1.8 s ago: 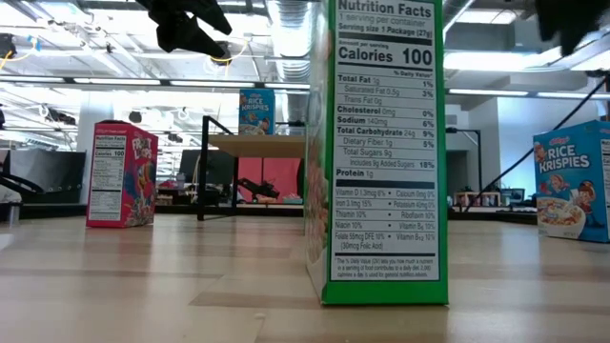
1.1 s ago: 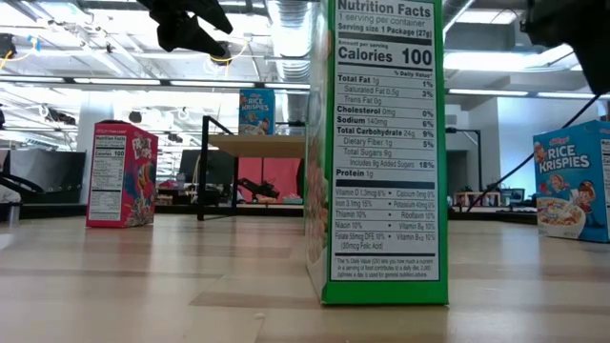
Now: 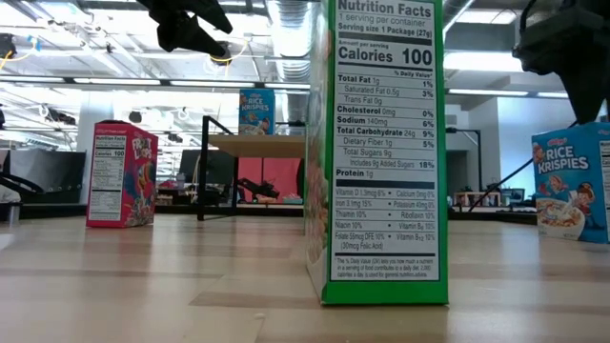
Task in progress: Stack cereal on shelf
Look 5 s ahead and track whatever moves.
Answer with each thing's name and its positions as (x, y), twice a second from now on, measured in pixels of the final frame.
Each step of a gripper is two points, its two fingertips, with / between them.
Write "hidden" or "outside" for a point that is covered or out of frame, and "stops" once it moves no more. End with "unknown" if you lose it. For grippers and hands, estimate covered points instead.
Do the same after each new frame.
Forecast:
robot's right gripper: (582, 127)/outside (577, 124)/outside (575, 126)/outside (572, 126)/(603, 131) (570, 126)/(598, 132) (569, 126)/(599, 132) (566, 126)/(597, 132) (557, 117)/(597, 126) (554, 132)/(607, 135) (550, 143)/(596, 144) (553, 143)/(590, 144)

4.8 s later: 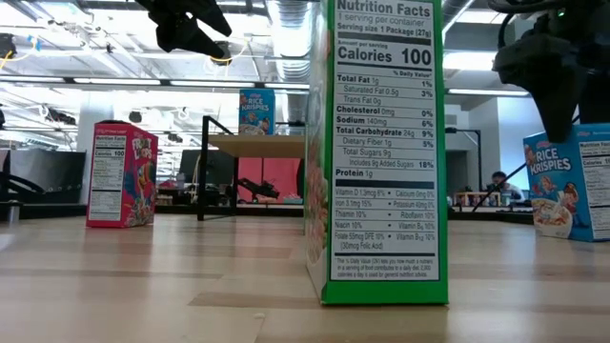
blue Rice Krispies box: (573, 182) (573, 182) (573, 182) (572, 182) (570, 181) (569, 181) (573, 182) (574, 182) (524, 133) (491, 104) (484, 100)
robot's left gripper: (223, 53)/(229, 33) (223, 53)/(229, 33) (223, 53)/(229, 33) (224, 52)/(230, 32) (224, 52)/(230, 32) (224, 52)/(230, 33) (223, 53)/(229, 34) (223, 53)/(230, 33) (229, 44)/(234, 20) (230, 43)/(237, 19) (231, 41)/(239, 15)
robot's right gripper: (553, 143)/(590, 144) (554, 143)/(590, 144) (554, 143)/(591, 144) (546, 126)/(581, 132) (547, 121)/(582, 127) (545, 129)/(583, 132) (562, 150)/(597, 143) (570, 148)/(591, 144) (522, 96)/(540, 102) (494, 66)/(510, 77) (489, 64)/(503, 75)

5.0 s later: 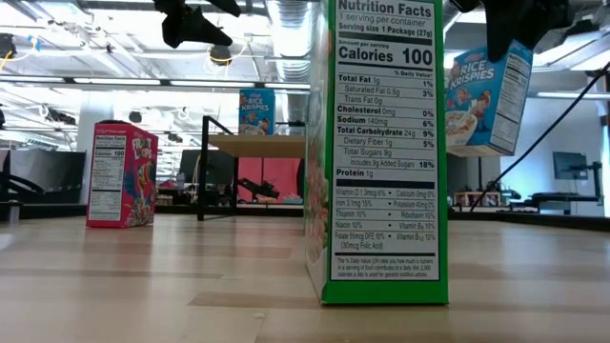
blue Rice Krispies box: (484, 100) (486, 99) (469, 71) (438, 15) hidden hidden hidden hidden hidden (333, 0) (327, 0)
robot's left gripper: (231, 41)/(239, 15) (231, 42)/(239, 17) (230, 52)/(240, 28) (236, 50)/(248, 23) (249, 27)/outside (301, 11)/outside (336, 2)/outside outside outside outside outside
robot's right gripper: (489, 64)/(503, 75) (491, 63)/(505, 74) (489, 60)/(502, 72) outside/(423, 11) outside outside outside outside outside outside outside

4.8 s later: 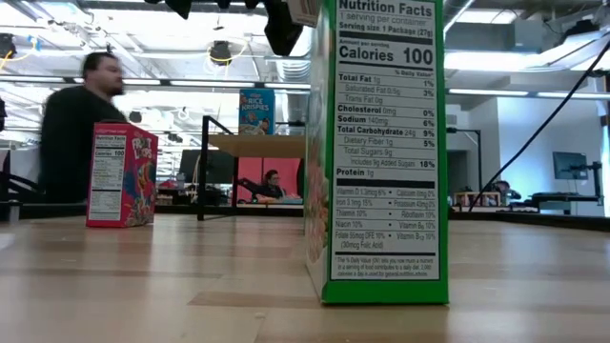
blue Rice Krispies box: (327, 0) (326, 0) (325, 0) (324, 0) (293, 0) (262, 0) (240, 20) (238, 63) (243, 87) (249, 96) (254, 103)
robot's left gripper: outside outside outside outside outside outside (226, 13)/outside (228, 67)/(232, 56) (230, 89)/(236, 82) (237, 97)/(244, 91) (241, 109)/(249, 103)

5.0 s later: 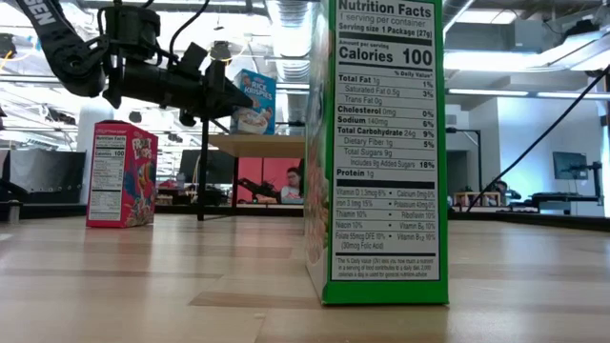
robot's left gripper: (241, 109)/(249, 103) (241, 109)/(250, 102) (239, 111)/(251, 100) (235, 105)/(248, 92) (229, 98)/(238, 82) (234, 93)/(236, 73) (234, 87)/(238, 70) (251, 93)/(259, 79) (245, 108)/(258, 98) (241, 114)/(255, 106) (240, 113)/(255, 104)

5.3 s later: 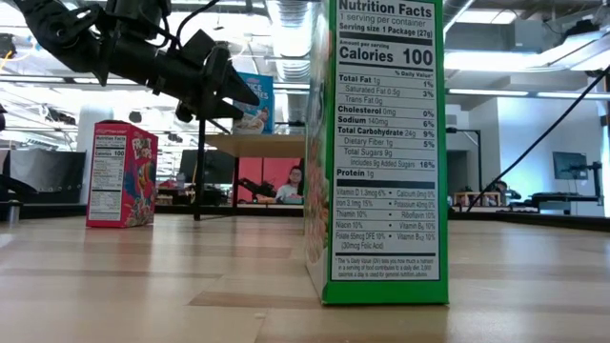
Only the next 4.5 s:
robot's left gripper: (242, 111)/(256, 100) (244, 109)/(260, 103) (241, 111)/(257, 106) (242, 105)/(257, 99) (239, 77)/(249, 63) (240, 70)/(250, 53) (241, 56)/(249, 36) (239, 2)/outside (230, 6)/outside (229, 6)/outside
robot's right gripper: outside outside outside outside outside outside outside outside outside (384, 34)/(353, 40)

